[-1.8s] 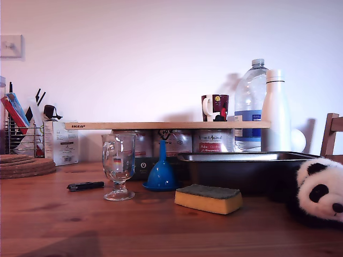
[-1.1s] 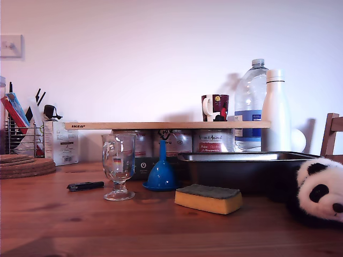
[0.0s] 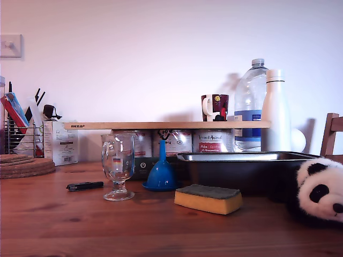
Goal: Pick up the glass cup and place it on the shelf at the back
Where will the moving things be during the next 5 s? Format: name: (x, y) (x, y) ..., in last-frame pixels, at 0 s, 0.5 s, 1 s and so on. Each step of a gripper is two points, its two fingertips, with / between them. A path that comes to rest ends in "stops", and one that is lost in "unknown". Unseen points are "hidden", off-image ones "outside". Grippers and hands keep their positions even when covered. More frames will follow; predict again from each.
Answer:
left gripper: outside outside (50, 68)/(43, 76) (63, 74)/(52, 88) (67, 88)/(59, 97) (68, 110)/(63, 117) (76, 148)/(73, 147) (86, 149)/(83, 148) (95, 149)/(93, 148) (104, 151)/(102, 149) (115, 156)/(112, 153)
right gripper: outside outside (322, 73)/(325, 77) (317, 78)/(321, 82) (284, 27)/(287, 33) (264, 50)/(267, 56) (232, 60)/(235, 65) (219, 72)/(222, 75) (207, 83)/(209, 86) stops

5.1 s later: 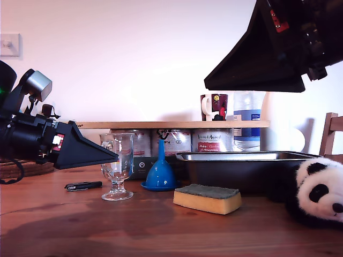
clear glass cup with handle: (118, 164) (118, 164) (118, 164) (114, 165) (114, 165) (115, 162) (119, 163) (124, 164) (127, 164) (124, 164) (123, 147)
left gripper: (117, 157)/(115, 154) (121, 155)/(118, 153) (126, 160)/(122, 156) (129, 161)/(125, 158) (128, 161)/(125, 159) (130, 156)/(127, 154) (135, 159)/(133, 157) (141, 162)/(138, 160) (144, 164)/(141, 161) (141, 163)/(139, 161) (140, 144)/(138, 143)
right gripper: (205, 82)/(208, 87) (205, 82)/(208, 87) (205, 82)/(208, 87) (205, 82)/(208, 87) (205, 82)/(208, 87) (205, 83)/(208, 87) (206, 85)/(209, 89) (206, 88)/(209, 91) (209, 90)/(212, 93) (216, 96)/(219, 99) (217, 97)/(220, 100)

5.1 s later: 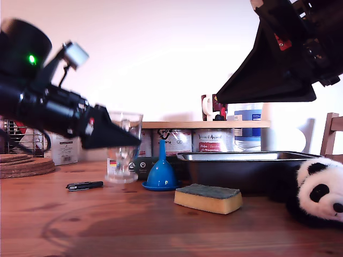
clear glass cup with handle: (123, 145) (117, 103) (118, 65) (119, 60) (127, 72) (133, 83) (132, 91) (131, 96) stops
left gripper: (140, 142)/(138, 141) (134, 100)/(131, 100) (133, 60)/(131, 62) (133, 52)/(131, 53) (139, 64)/(137, 64) (144, 75)/(142, 75) (143, 84)/(141, 85) (142, 90)/(140, 90) stops
right gripper: (217, 97)/(220, 100) (217, 97)/(220, 100) (217, 97)/(220, 100) (217, 95)/(220, 99) (217, 91)/(220, 94) (217, 87)/(220, 90) stops

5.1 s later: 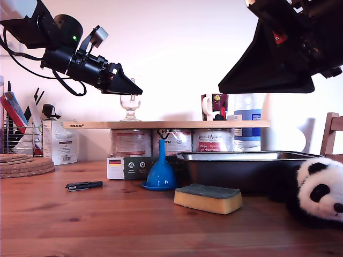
clear glass cup with handle: (131, 96) (131, 96) (131, 96) (131, 96) (132, 96) (134, 97) (139, 98) (147, 98) stops
left gripper: (142, 92)/(140, 93) (138, 94)/(137, 95) (136, 95)/(134, 96) (132, 96)/(129, 98) (116, 71)/(114, 73) (110, 47)/(108, 49) (105, 34)/(102, 35) (106, 13)/(103, 14) (95, 28)/(92, 31) (82, 42)/(79, 45) (58, 49)/(55, 51)
right gripper: (219, 87)/(221, 90) (219, 87)/(221, 90) (219, 87)/(221, 90) (219, 87)/(221, 90) (225, 88)/(228, 91) (262, 85)/(264, 88) (286, 70)/(289, 73) (291, 70)/(293, 73) (287, 66)/(289, 69) (286, 62)/(288, 65) (297, 62)/(299, 64)

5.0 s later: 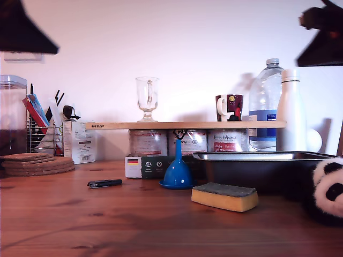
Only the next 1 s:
left gripper: (58, 49)/(55, 51) (33, 50)/(30, 52) outside

